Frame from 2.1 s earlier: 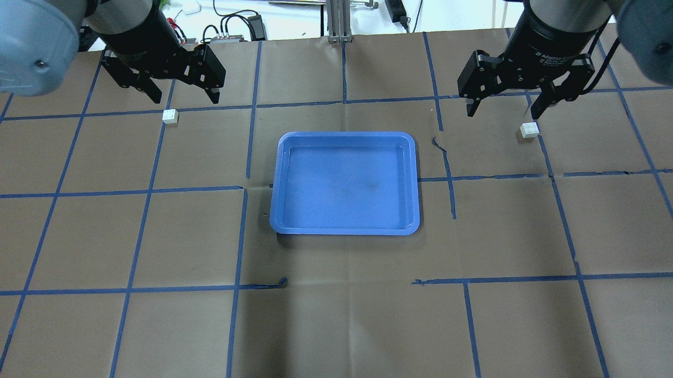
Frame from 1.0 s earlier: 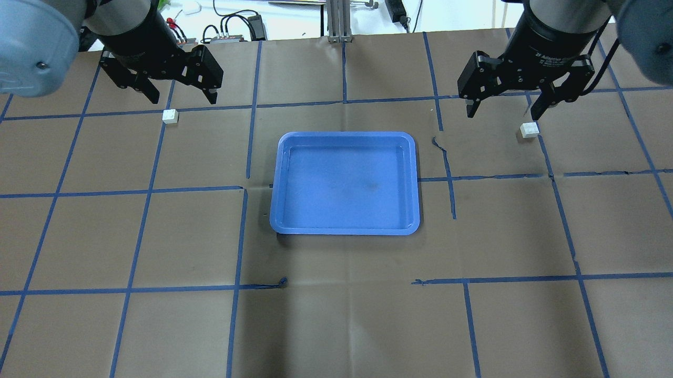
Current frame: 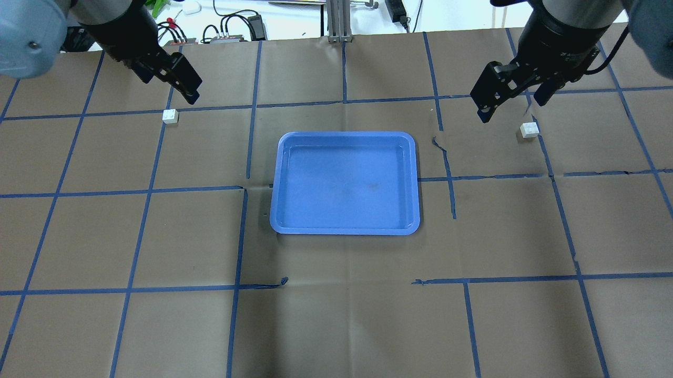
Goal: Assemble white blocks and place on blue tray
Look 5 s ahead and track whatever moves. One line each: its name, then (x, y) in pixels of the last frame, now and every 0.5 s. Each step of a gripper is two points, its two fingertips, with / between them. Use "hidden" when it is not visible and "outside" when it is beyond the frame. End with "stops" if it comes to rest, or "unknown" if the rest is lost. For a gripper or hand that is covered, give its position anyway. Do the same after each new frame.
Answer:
white block: (170, 117) (170, 117) (170, 117) (170, 117) (170, 117) (170, 117) (170, 117) (170, 117) (171, 113) (187, 103) (229, 104)
robot's left gripper: (150, 80)/(189, 100) (146, 81)/(164, 110) (154, 87)/(155, 118) (159, 100)/(155, 129) (160, 101)/(157, 129) (164, 103)/(161, 129) (167, 108)/(165, 129) (167, 112)/(166, 125) (165, 109)/(164, 119) (176, 99)/(175, 110) (225, 99)/(224, 111)
robot's right gripper: (486, 118)/(536, 101) (529, 120)/(562, 88) (580, 119)/(584, 78) (626, 108)/(611, 66) (629, 106)/(612, 67) (585, 113)/(572, 78) (557, 128)/(548, 96) (545, 143)/(537, 113) (541, 150)/(533, 120) (539, 150)/(531, 123) (534, 144)/(530, 130)

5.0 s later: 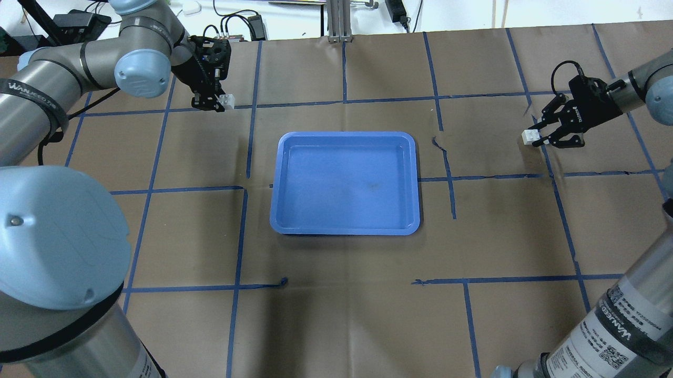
white block: (226, 102) (273, 125) (311, 163) (326, 173) (340, 182) stops
white block: (531, 136) (532, 133) (538, 118) (522, 121) (505, 125) (479, 133) (451, 142) (415, 152) (378, 161) (375, 164) (368, 173)
robot's left gripper: (222, 99)/(220, 110) (269, 122)/(268, 134) (305, 160)/(305, 172) (325, 175)/(326, 187) (337, 178)/(339, 191) (340, 158)/(344, 188) (302, 136)/(313, 172) (249, 115)/(278, 147) (212, 108)/(259, 125) (194, 111)/(247, 118) (194, 111)/(246, 117)
robot's right gripper: (534, 145)/(530, 130) (535, 140)/(532, 128) (541, 125)/(538, 113) (534, 113)/(531, 100) (503, 135)/(500, 122) (475, 150)/(471, 136) (449, 154)/(446, 140) (406, 162)/(405, 148) (380, 169)/(379, 155) (374, 175)/(373, 162) (370, 180)/(370, 167)

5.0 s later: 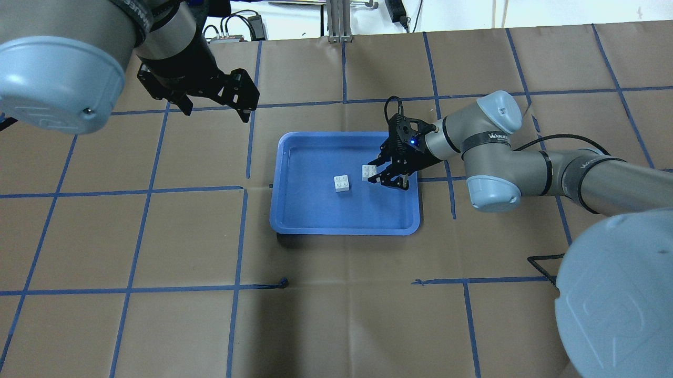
white block: (369, 172) (361, 177) (357, 180) stops
robot's left gripper: (194, 111)/(246, 117) (193, 110)/(246, 116) (194, 109)/(246, 115) (194, 108)/(246, 113) (194, 107)/(246, 113) (190, 102)/(242, 107) (181, 97)/(232, 101) (180, 101)/(232, 105) stops
robot's right gripper: (370, 179)/(370, 166) (362, 183)/(362, 170) (358, 188)/(358, 175) (357, 189)/(357, 176) (357, 189)/(356, 176) (357, 190)/(356, 177) (356, 191)/(356, 178) (355, 190)/(355, 178) (357, 197)/(357, 170) (359, 195)/(359, 163) (361, 178)/(365, 146)

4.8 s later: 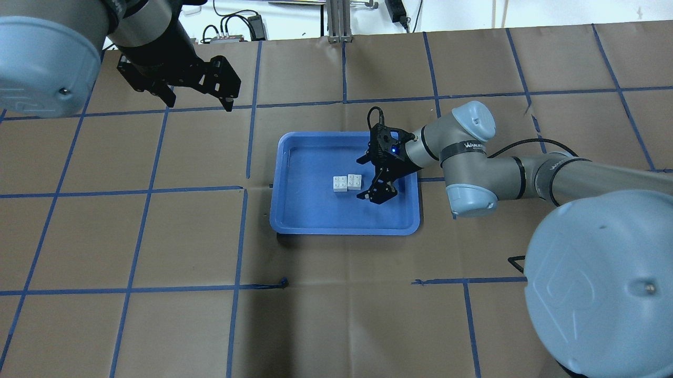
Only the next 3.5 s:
robot's right gripper: (359, 184)/(361, 152) (368, 173)/(374, 141) (389, 164)/(401, 134) (416, 147)/(443, 122) (433, 128)/(472, 115) (452, 115)/(499, 107) (464, 109)/(516, 102) (466, 108)/(519, 102)

